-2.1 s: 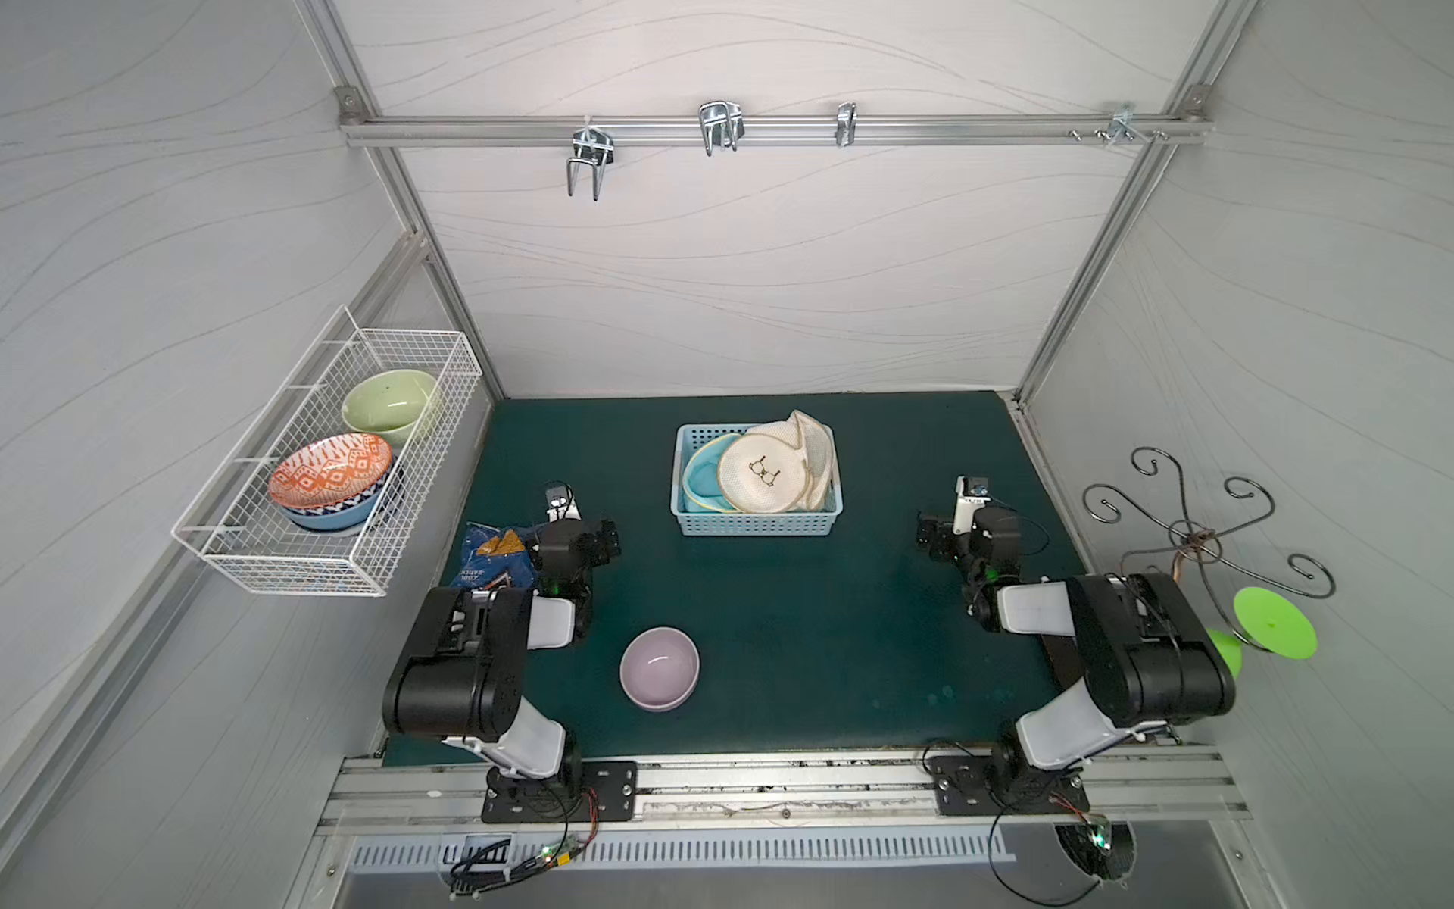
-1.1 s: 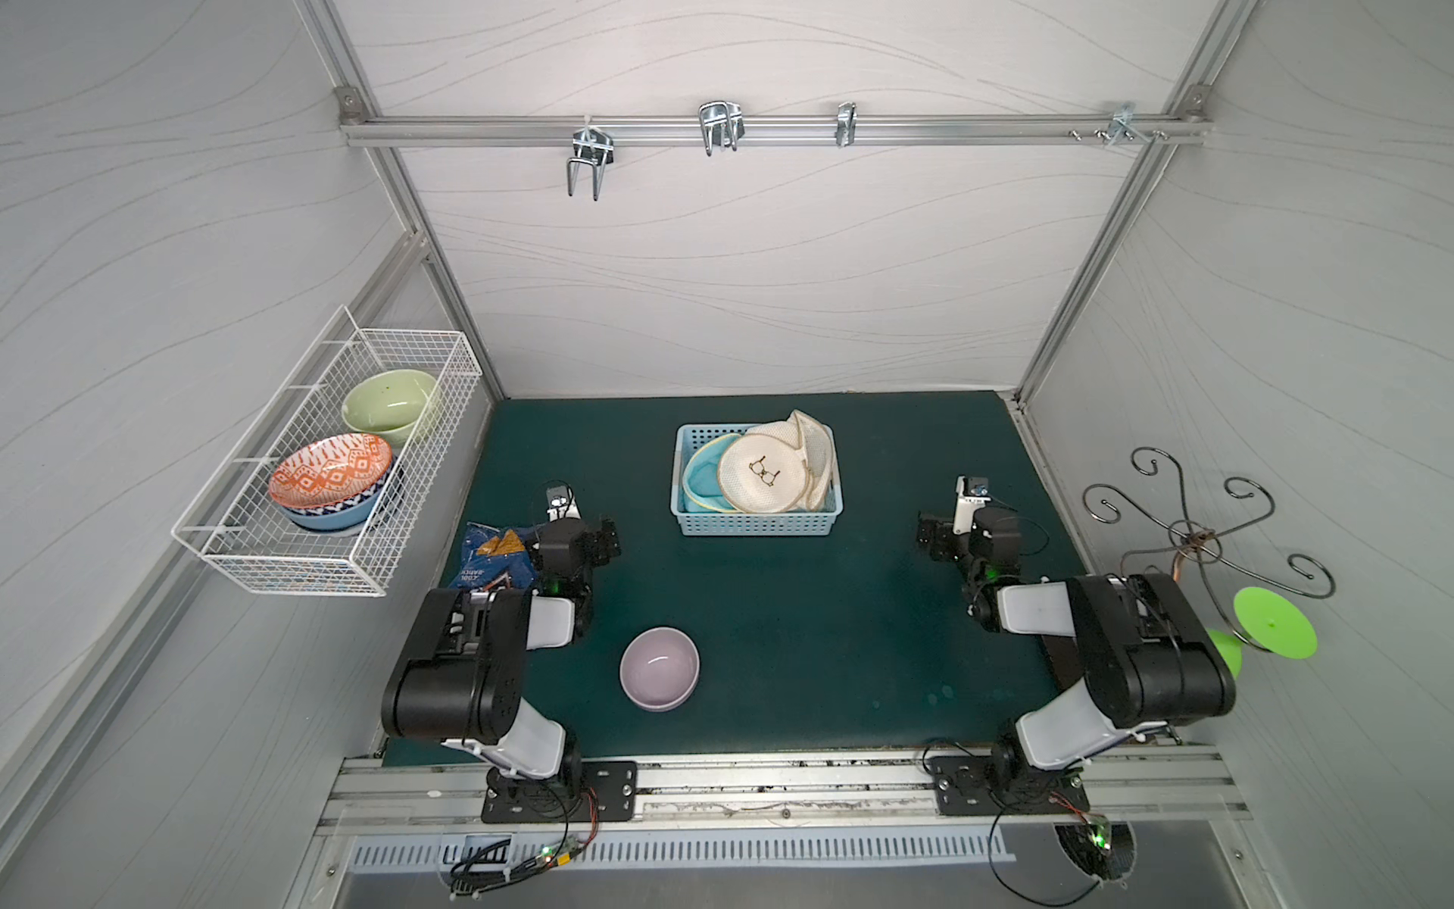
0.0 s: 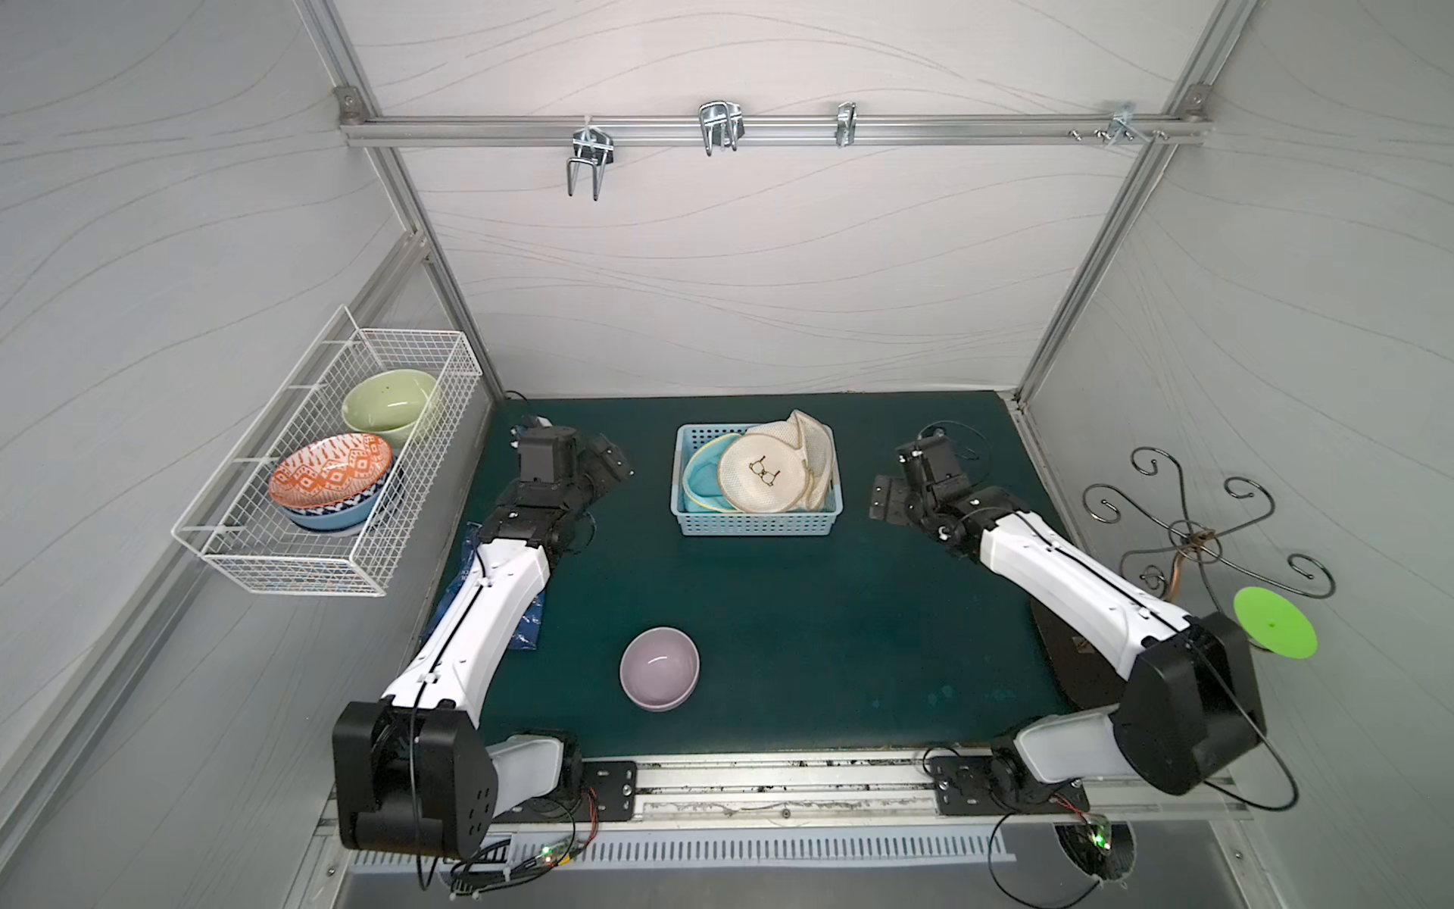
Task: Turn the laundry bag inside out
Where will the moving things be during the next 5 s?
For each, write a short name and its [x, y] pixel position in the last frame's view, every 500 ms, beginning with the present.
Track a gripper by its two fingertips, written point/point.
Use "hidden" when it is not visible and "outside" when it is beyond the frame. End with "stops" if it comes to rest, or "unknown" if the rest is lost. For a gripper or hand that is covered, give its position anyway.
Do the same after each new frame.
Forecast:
left gripper: [604, 443]/[629, 475] [714, 447]/[720, 473] [732, 460]/[734, 485] [733, 465]/[734, 484] [726, 462]/[726, 473] [720, 458]/[720, 466] [720, 459]/[720, 466] [720, 461]/[720, 466] [718, 462]/[718, 467] [715, 463]/[715, 468] [705, 492]/[705, 497]
right gripper: [879, 479]/[875, 516] [847, 498]/[846, 537] [854, 501]/[854, 542] [858, 501]/[858, 543] [862, 482]/[862, 520] [856, 468]/[856, 497] [841, 467]/[841, 489] [826, 466]/[826, 481] [817, 464]/[817, 474] [813, 462]/[813, 470] [809, 427]/[809, 434]

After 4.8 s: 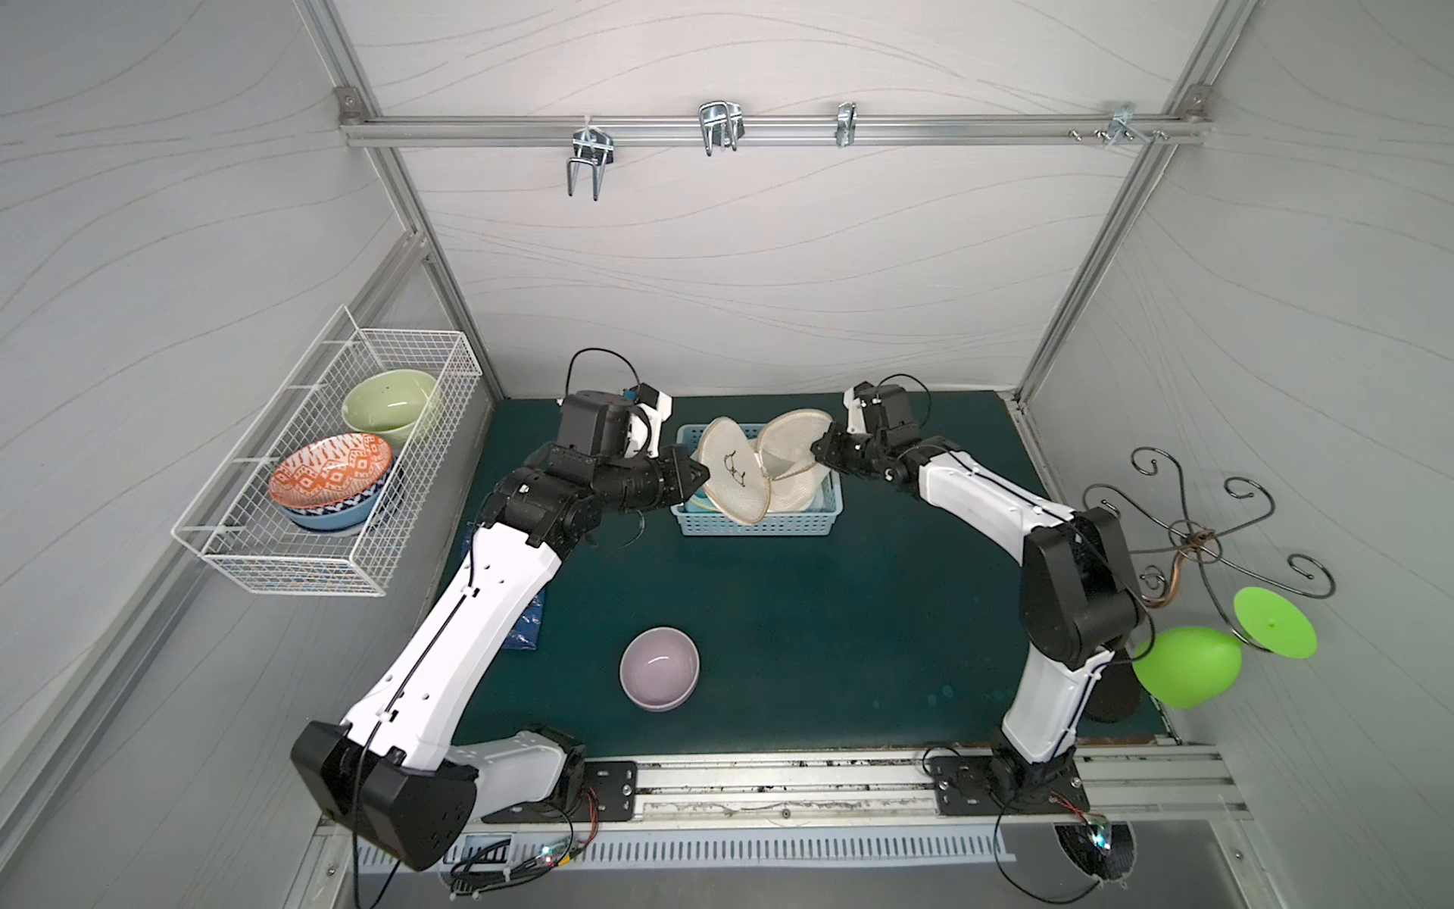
cream mesh laundry bag: [761, 466] [772, 466] [777, 523] [786, 555] [789, 567] [790, 573] [791, 579] [773, 589] [775, 601] [768, 595] [759, 595]
left gripper: [709, 470]/[709, 475] [700, 525]/[700, 529] [720, 579]/[720, 586] [717, 533]/[705, 571] [749, 525]/[735, 561] [755, 511]/[741, 549] [761, 498]/[748, 536] [769, 507]/[758, 538] [777, 516]/[768, 541] [786, 516]/[779, 529] [800, 537]/[797, 546]
right gripper: [811, 445]/[811, 452] [807, 400]/[807, 407] [816, 468]/[816, 475] [807, 504]/[807, 510] [802, 510]/[802, 517] [801, 514]/[801, 521] [800, 518]/[800, 525] [801, 526]/[801, 533] [793, 540]/[796, 547] [784, 545]/[791, 557] [789, 549]/[792, 569]

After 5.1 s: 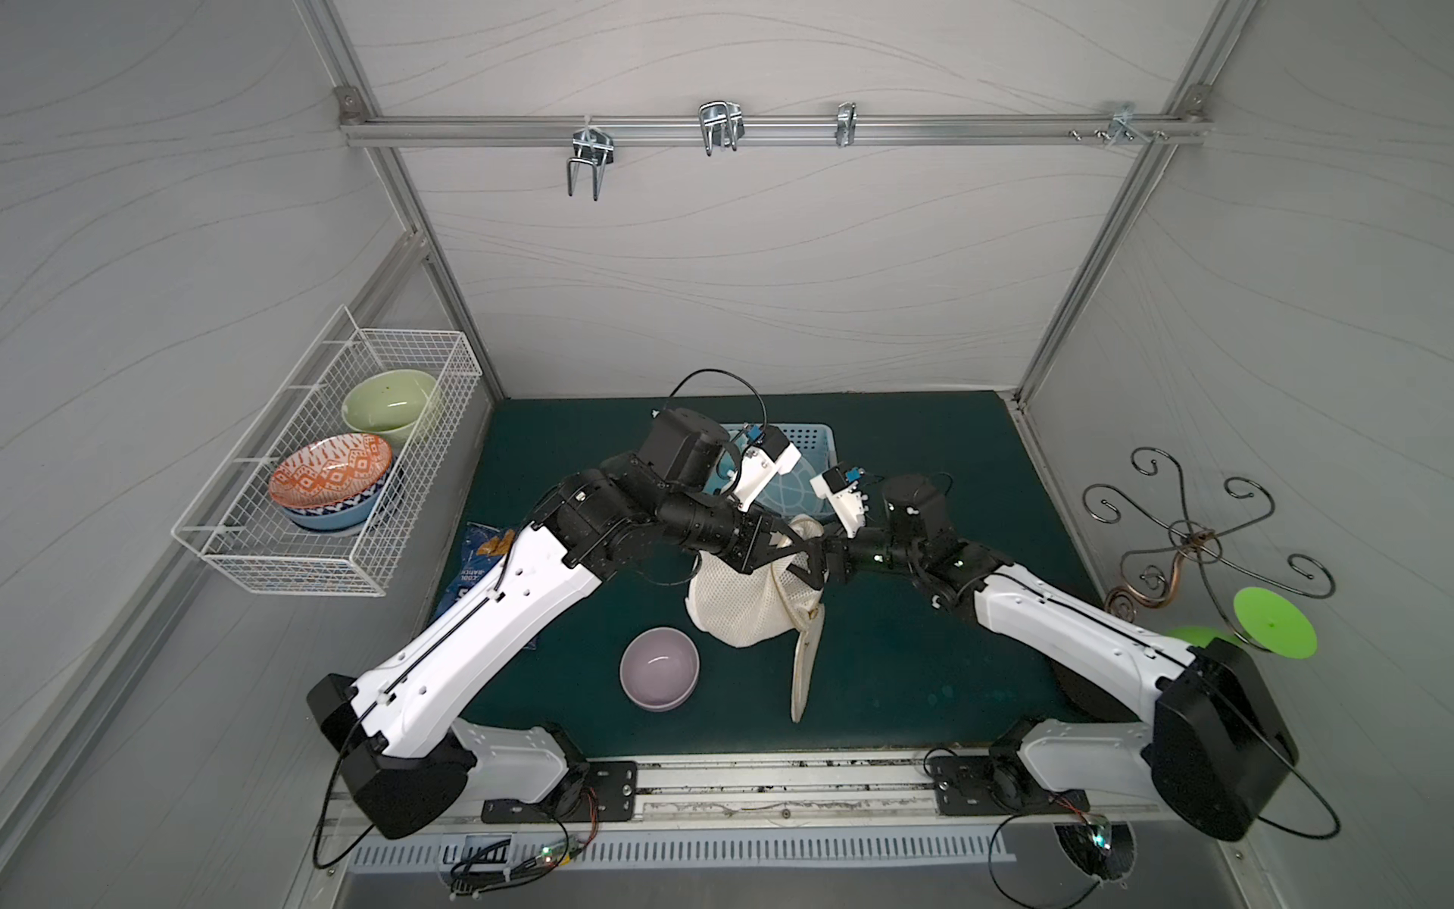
cream mesh laundry bag: [757, 595] [757, 598] [767, 578] [783, 594] [798, 599] [801, 580] [816, 590] [808, 577] [803, 576] stops
left gripper: [804, 543]/[802, 550] [798, 548]/[798, 555] [738, 515]/[738, 522] [736, 500]/[734, 509] [763, 502]/[763, 509] [761, 504]/[761, 508] [753, 524]/[753, 531] [748, 541]/[748, 548] [756, 544]/[756, 551] [766, 545]/[766, 551] [776, 545]/[776, 552]
right gripper: [791, 550]/[793, 573] [792, 554]/[792, 569] [785, 550]/[785, 557] [778, 578]/[778, 585] [787, 551]/[787, 558] [803, 542]/[803, 549] [810, 555]/[810, 562] [809, 551]/[809, 558] [805, 553]/[805, 560] stops

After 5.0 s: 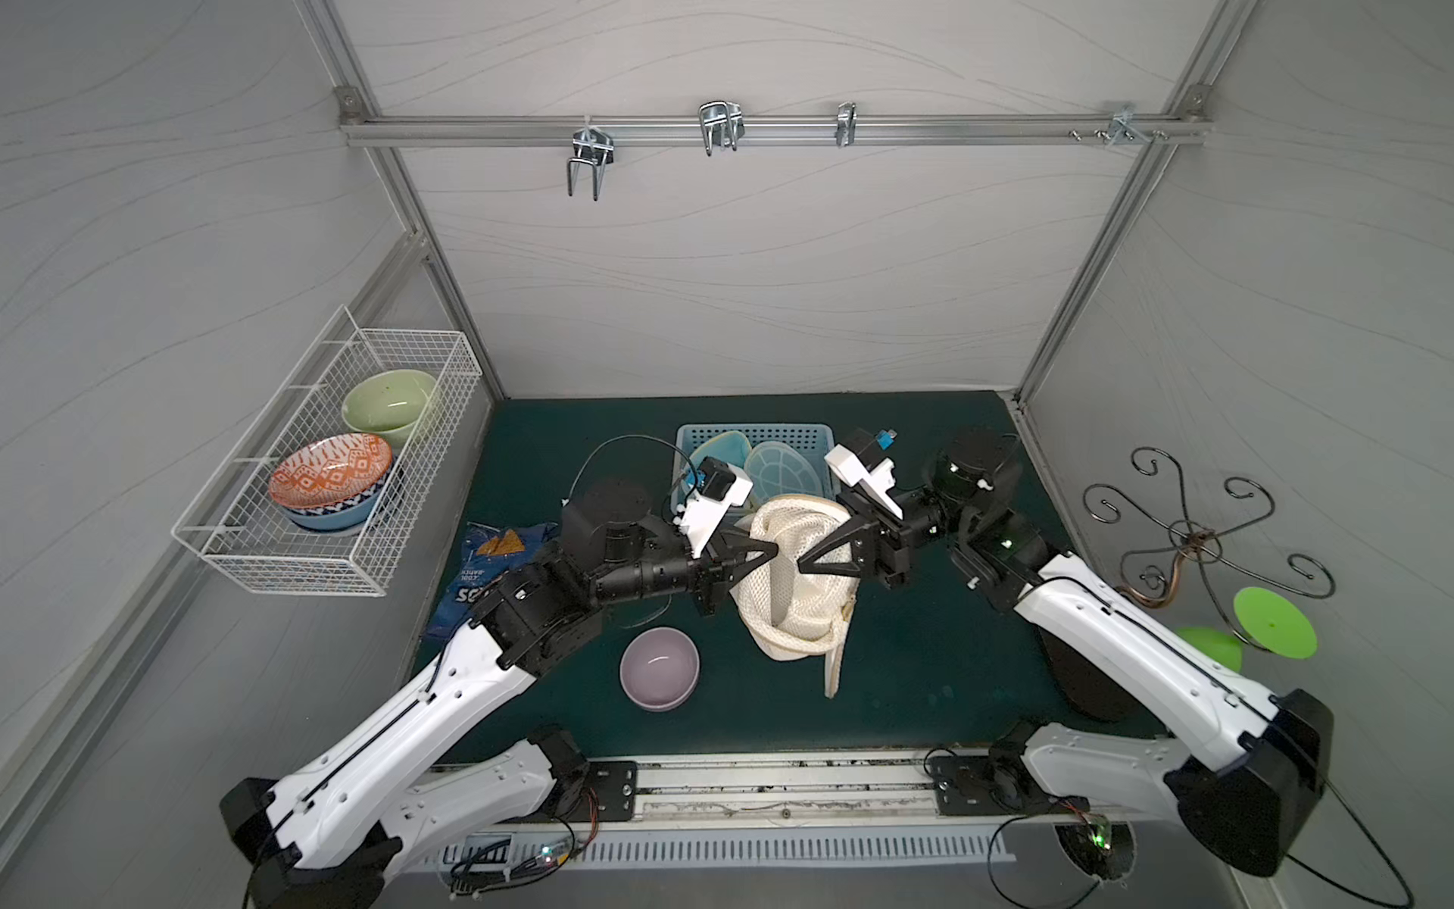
cream mesh laundry bag: [795, 579] [776, 579] [743, 568] [747, 570] [742, 569] [736, 575] [764, 588] [794, 584] [784, 597] [818, 588] [821, 569]
left gripper: [777, 545]/[777, 552] [760, 530]/[760, 535] [754, 518]/[754, 525] [751, 516]/[751, 523] [756, 519]/[756, 526] [752, 525]/[752, 531] [737, 508]/[737, 515] [761, 504]/[761, 510] [762, 511]/[762, 515] stops
right gripper: [797, 561]/[797, 568] [785, 549]/[785, 555] [758, 556]/[758, 563] [764, 525]/[764, 532] [755, 525]/[755, 532] [759, 525]/[759, 532] [771, 565]/[771, 572] [800, 552]/[800, 559] [782, 579]/[782, 586] [810, 511]/[810, 517] [817, 498]/[817, 504]

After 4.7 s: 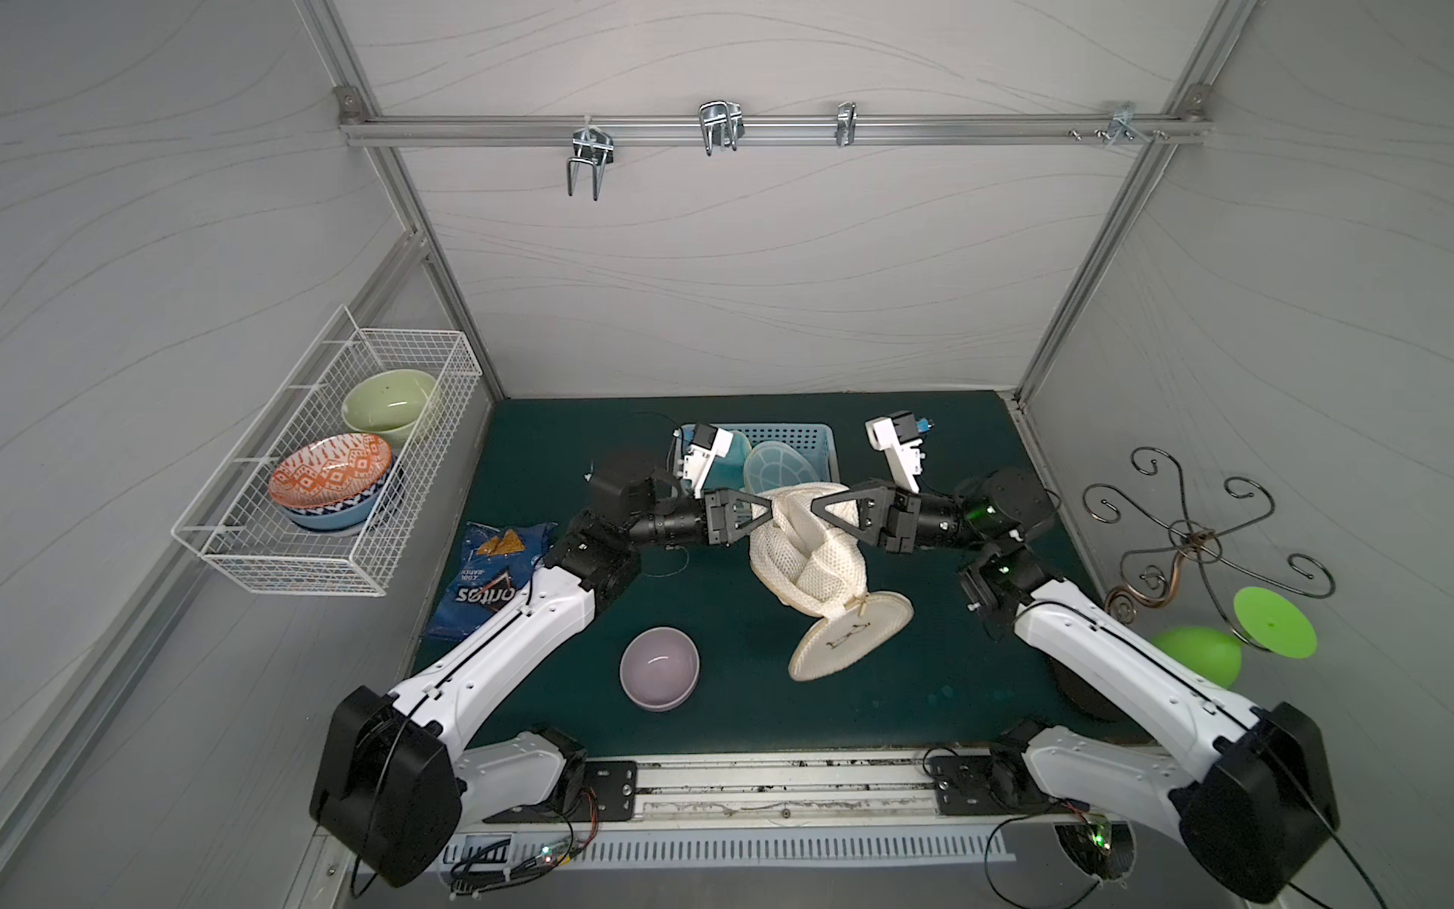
cream mesh laundry bag: [820, 575] [822, 564] [819, 554] [803, 553] [786, 552] [772, 556] [763, 561] [775, 569] [775, 564] [775, 548] [775, 550]
left gripper: [772, 502]/[772, 516] [768, 516]/[768, 523] [763, 517]/[763, 524] [754, 508]/[754, 513] [745, 498]/[745, 502] [729, 477]/[735, 490] [721, 461]/[731, 478] [740, 466]/[744, 478] [707, 502]/[707, 509] [706, 504]/[706, 511] [730, 498]/[730, 505]
right gripper: [811, 500]/[811, 507] [822, 495]/[822, 502] [823, 496]/[823, 503] [805, 511]/[805, 517] [786, 525]/[786, 532] [767, 554]/[767, 561] [751, 568]/[751, 574] [760, 532]/[760, 539] [801, 538]/[801, 545] [786, 524]/[786, 531] [770, 524]/[770, 530]

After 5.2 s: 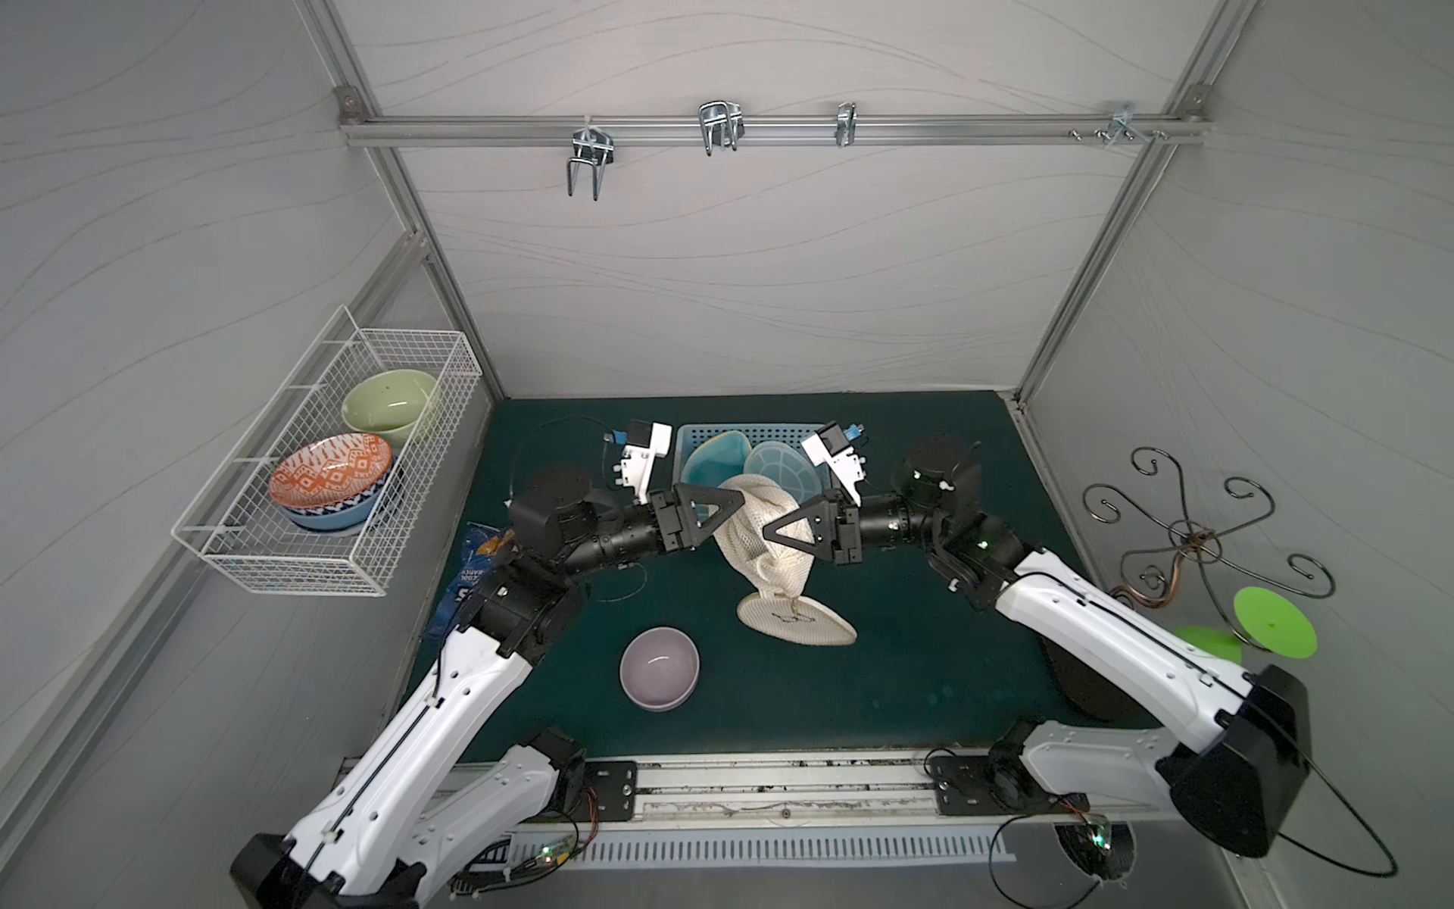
left gripper: [743, 495]/[743, 502] [752, 495]/[752, 502] [738, 495]/[738, 502] [736, 508]/[736, 515] [744, 530]/[744, 537] [745, 532]/[745, 541] [741, 530]/[741, 539] [750, 529]/[750, 538] [754, 527]/[752, 537] [760, 550]/[758, 560] [766, 577]/[766, 586]
right gripper: [763, 527]/[763, 534] [750, 536]/[750, 543] [759, 552]/[759, 559] [791, 503]/[791, 510] [768, 499]/[768, 505] [769, 501]/[769, 508] [811, 516]/[811, 523] [831, 530]/[831, 536] [864, 495]/[864, 502] [852, 496]/[853, 503] [834, 502]/[836, 509]

